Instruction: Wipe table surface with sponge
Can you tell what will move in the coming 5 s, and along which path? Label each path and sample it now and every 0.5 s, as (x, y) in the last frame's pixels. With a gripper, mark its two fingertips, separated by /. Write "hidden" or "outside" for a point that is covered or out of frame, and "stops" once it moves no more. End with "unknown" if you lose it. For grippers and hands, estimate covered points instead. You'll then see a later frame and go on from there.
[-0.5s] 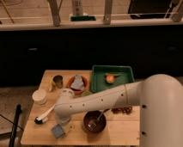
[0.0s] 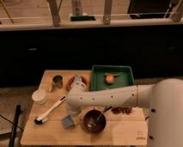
blue-gray sponge: (68, 122) (63, 125) (59, 128) (61, 131) (66, 126) (63, 122) (60, 127) (64, 128) (67, 124) (61, 121) (61, 123)
robot's right gripper: (70, 119)/(69, 119) (64, 114)/(63, 114) (55, 120)/(54, 119) (61, 127)/(60, 126) (69, 123)/(68, 122) (65, 118)/(64, 117) (59, 124)/(59, 123) (67, 127)/(66, 126) (70, 120)/(70, 119) (64, 118)/(63, 117) (62, 120)/(61, 119)

